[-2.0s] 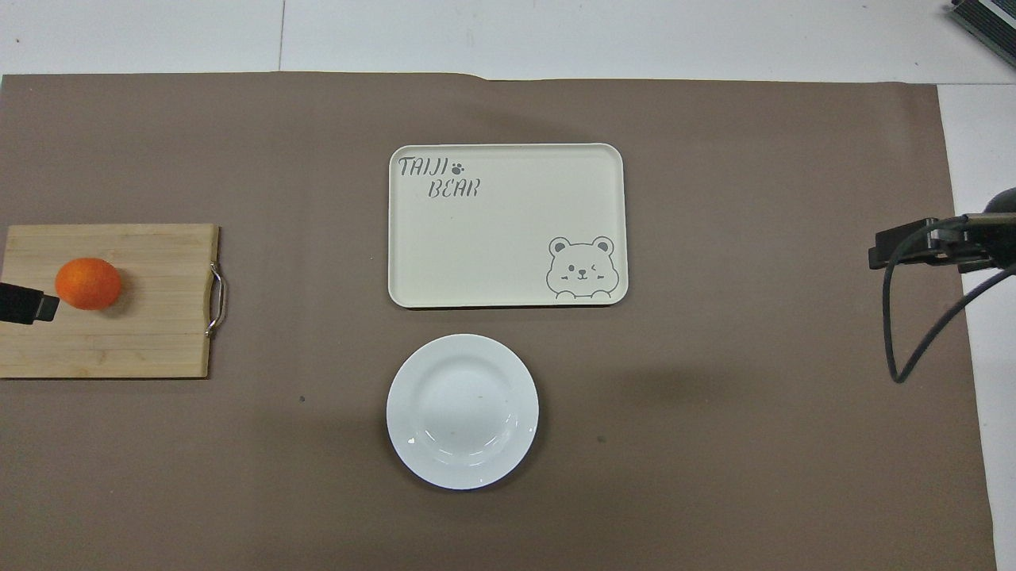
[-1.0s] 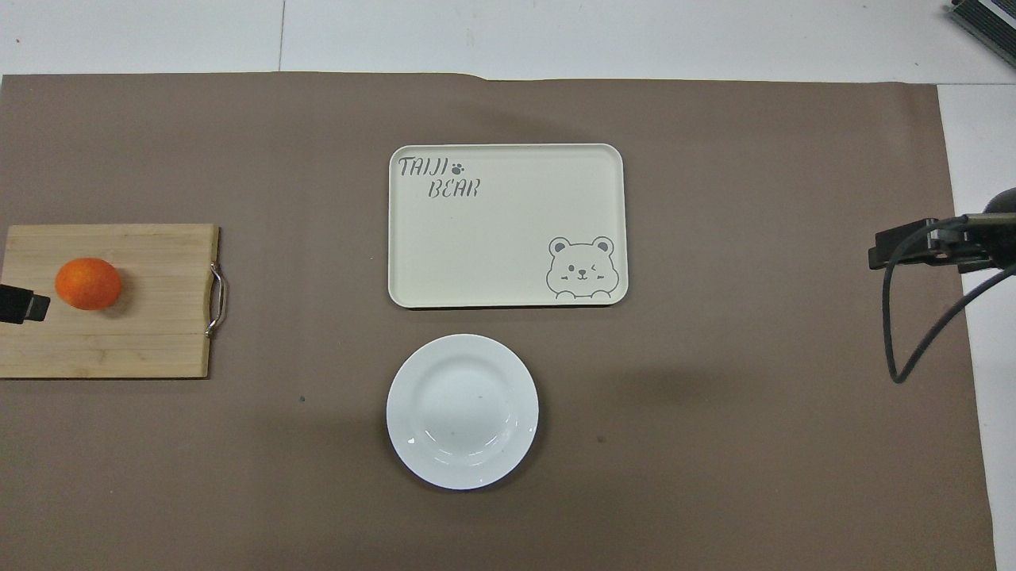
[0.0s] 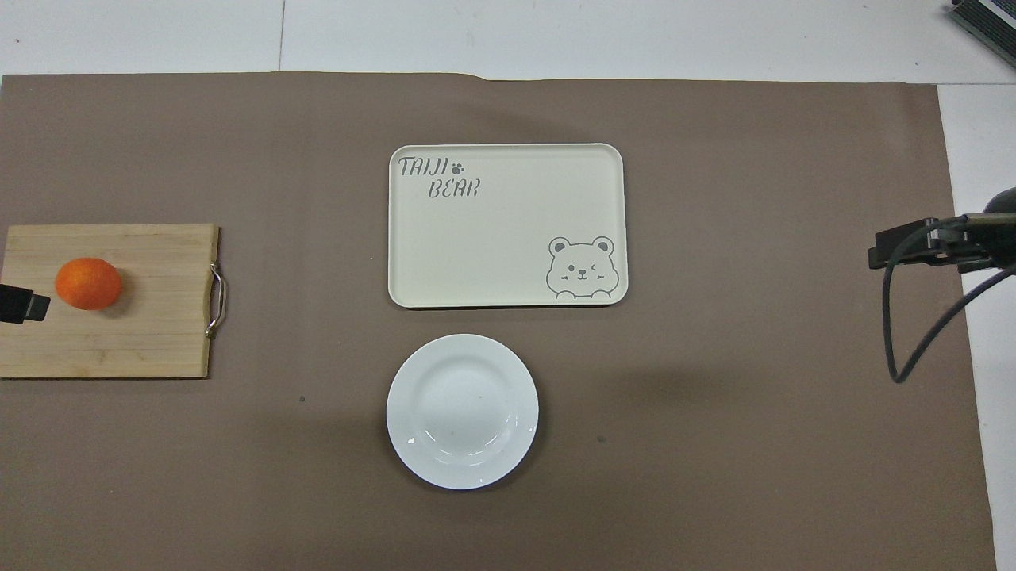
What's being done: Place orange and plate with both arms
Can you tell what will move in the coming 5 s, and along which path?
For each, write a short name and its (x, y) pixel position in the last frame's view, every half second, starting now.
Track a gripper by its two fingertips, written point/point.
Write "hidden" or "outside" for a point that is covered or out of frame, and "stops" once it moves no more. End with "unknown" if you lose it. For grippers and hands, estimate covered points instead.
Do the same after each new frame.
robot's left gripper: (34, 307)/outside (35, 307)/outside (36, 307)/outside (41, 307)/outside (30, 303)/outside outside (39, 267)/outside (82, 283)/(22, 277) (108, 284)/(52, 280) stops

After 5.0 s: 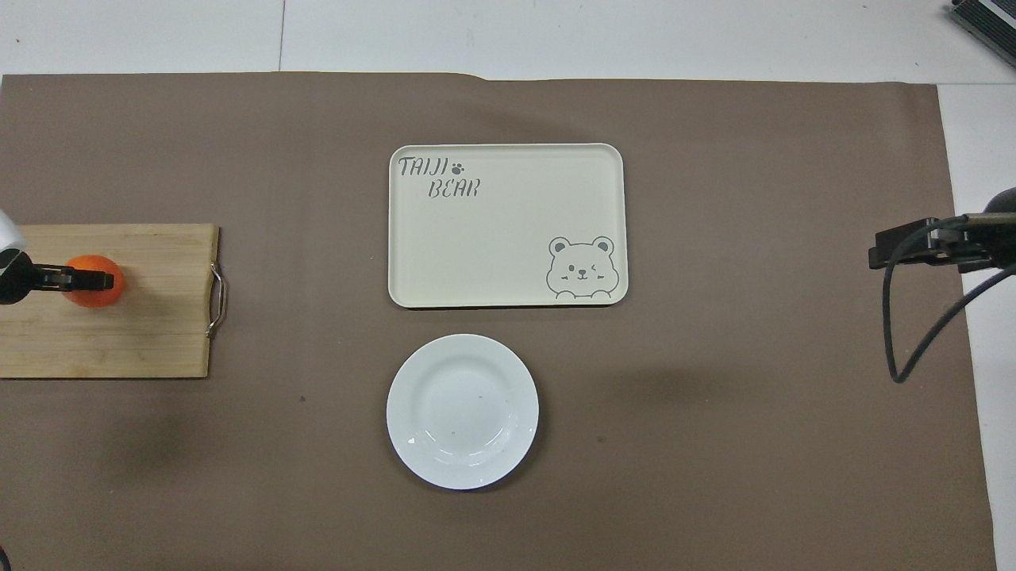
orange: (92, 281) (89, 273) (117, 257) (228, 271) (373, 316) (442, 376) (459, 410) (459, 422) stops
robot's left gripper: (104, 281)/(60, 278) (101, 274)/(55, 270) (132, 259)/(84, 252) (244, 268)/(194, 264) (394, 310)/(342, 311) (462, 368)/(410, 368) (479, 403)/(431, 401) (480, 418)/(433, 415) (485, 420)/(433, 417) (490, 403)/(430, 399) (407, 315)/(343, 309)

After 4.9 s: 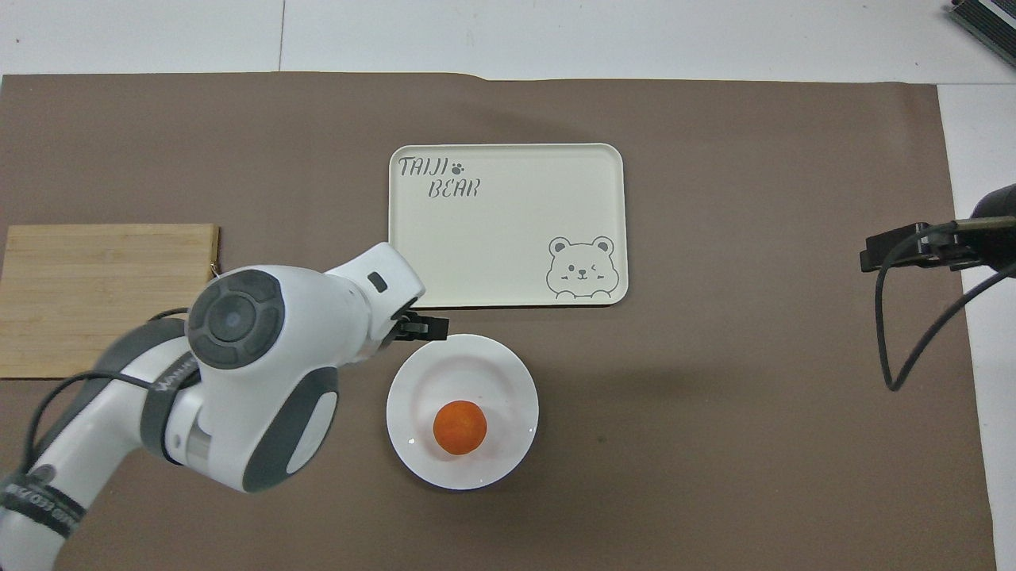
orange: (460, 428) (460, 428) (460, 428) (460, 428) (460, 428) (460, 428) (451, 426) (423, 382) (425, 333) (455, 272) (461, 234)
white round plate: (462, 411) (462, 411) (462, 411) (462, 411) (462, 411) (462, 411) (456, 408) (451, 385) (463, 324) (490, 261) (495, 229)
robot's left gripper: (427, 323)/(364, 318) (264, 281)/(191, 268) (138, 263)/(50, 245) (112, 266)/(23, 249) (111, 271)/(22, 254) (107, 270)/(18, 252) (86, 270)/outside stops
robot's right gripper: (950, 260)/(867, 262) (842, 285)/(777, 293) (706, 336)/(657, 345) (629, 370)/(588, 378) (577, 393)/(540, 398) (536, 410)/(498, 412) (512, 411)/(503, 411) (502, 396)/(499, 396) (519, 333)/(517, 332) (544, 270)/(542, 269) (540, 245)/(538, 244)

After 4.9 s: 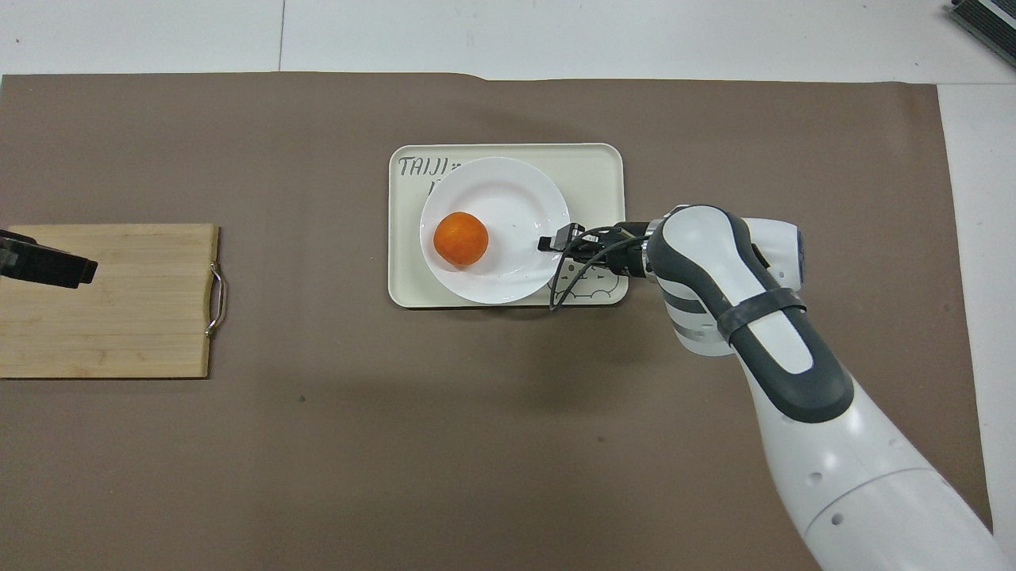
robot's right gripper: (543, 246)/(541, 245) (550, 238)/(536, 229) (623, 222)/(586, 213) (741, 175)/(689, 191) (842, 194)/(776, 211) (876, 207)/(804, 222) (886, 208)/(813, 221) (933, 225)/(855, 232) (938, 244)/(856, 246) (935, 251)/(853, 253) (934, 254)/(853, 256)

